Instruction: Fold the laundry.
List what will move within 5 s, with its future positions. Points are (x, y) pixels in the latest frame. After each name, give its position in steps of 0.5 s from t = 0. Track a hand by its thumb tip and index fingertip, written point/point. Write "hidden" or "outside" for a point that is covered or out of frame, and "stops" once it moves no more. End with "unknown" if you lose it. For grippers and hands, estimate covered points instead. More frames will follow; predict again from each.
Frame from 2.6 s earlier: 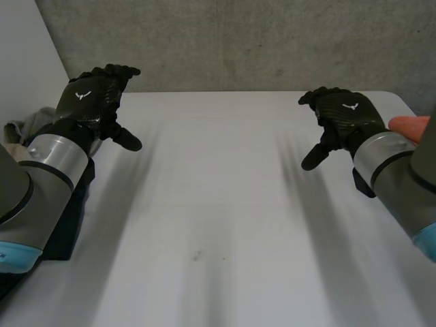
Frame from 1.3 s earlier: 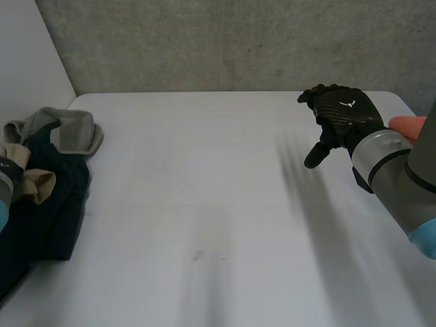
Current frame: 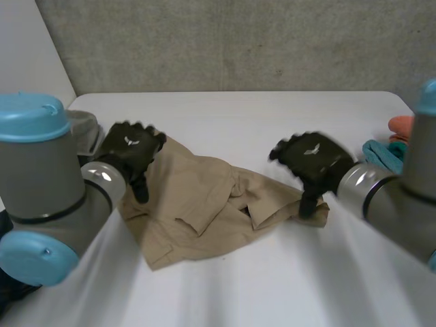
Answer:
khaki shorts: (206, 202) (205, 202) (202, 200) (200, 198) (202, 198) (202, 198) (202, 198) (202, 198) (202, 198) (202, 197) (179, 191)
left robot hand: (143, 200)/(163, 138) (123, 200)/(140, 155) (117, 178)/(131, 144) (113, 152)/(124, 122) (131, 156)/(139, 127) (120, 180)/(130, 143) (137, 221)/(148, 186) (154, 263)/(166, 228) (156, 261)/(166, 230) (157, 258)/(167, 231) (158, 257)/(168, 232)
right robot hand: (305, 215)/(271, 157) (284, 236)/(251, 190) (287, 232)/(259, 189) (291, 224)/(264, 167) (301, 208)/(281, 149) (301, 207)/(280, 148) (300, 210)/(278, 151) stops
human hand: outside outside outside outside (433, 288)/(397, 304) (434, 284)/(404, 299) (434, 292)/(395, 309) (435, 300)/(387, 319) (435, 300)/(389, 319) stops

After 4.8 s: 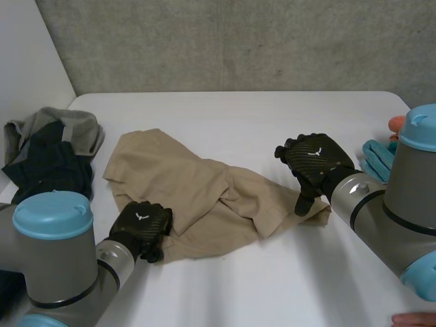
khaki shorts: (202, 197) (143, 182) (84, 166) (100, 179) (166, 211) (206, 230) (206, 229) (211, 230) (217, 234) (218, 236) (221, 236)
left robot hand: (158, 257)/(168, 232) outside outside outside outside (155, 240)/(165, 170) (134, 270)/(139, 222) (144, 227)/(147, 213) (157, 201)/(160, 180) (148, 258)/(156, 213) (161, 258)/(166, 238)
right robot hand: (299, 213)/(277, 155) (300, 212)/(277, 154) (300, 212)/(278, 153) (304, 210)/(278, 153) (311, 207)/(277, 153) (308, 209)/(269, 163) (295, 209)/(258, 178) (300, 214)/(274, 190) (313, 236)/(283, 204) (309, 246)/(258, 199) (305, 240)/(275, 216)
human hand: (435, 300)/(392, 319) (435, 299)/(393, 319) (435, 299)/(393, 318) (434, 296)/(396, 318) (433, 291)/(400, 317) (432, 288)/(402, 316) outside outside outside outside outside

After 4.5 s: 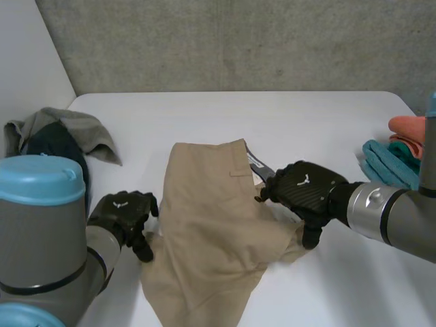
khaki shorts: (218, 236) (221, 236) (217, 145) (215, 180) (215, 194) (218, 195) (222, 197) (223, 198) (213, 193) (190, 164) (190, 111)
left robot hand: (148, 258)/(156, 213) (161, 258)/(166, 238) (135, 102)/(134, 88) (143, 142)/(145, 102) (141, 211)/(146, 166) (143, 235)/(150, 199) (152, 217)/(158, 189) (151, 200)/(158, 183) (133, 153)/(138, 129) (111, 122)/(116, 101) outside
right robot hand: (309, 246)/(258, 199) (305, 240)/(275, 216) (302, 135)/(286, 103) (267, 174)/(250, 132) (272, 187)/(252, 138) (281, 196)/(261, 147) (275, 214)/(256, 168) (272, 223)/(254, 178) (285, 218)/(256, 172) (282, 201)/(262, 163) (327, 63)/(330, 32)

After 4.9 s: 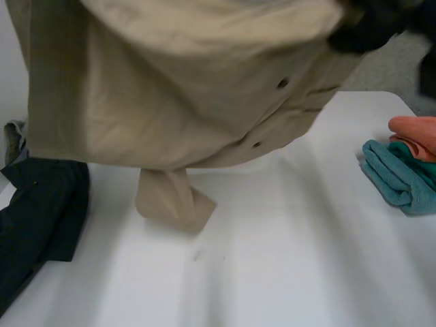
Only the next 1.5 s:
khaki shorts: (177, 89) (242, 200) (187, 14) (224, 129)
left robot hand: outside (150, 141)/(156, 125) outside (139, 213)/(154, 184)
right robot hand: (332, 42)/(341, 10) (306, 147)/(287, 121) outside (307, 229)/(282, 199)

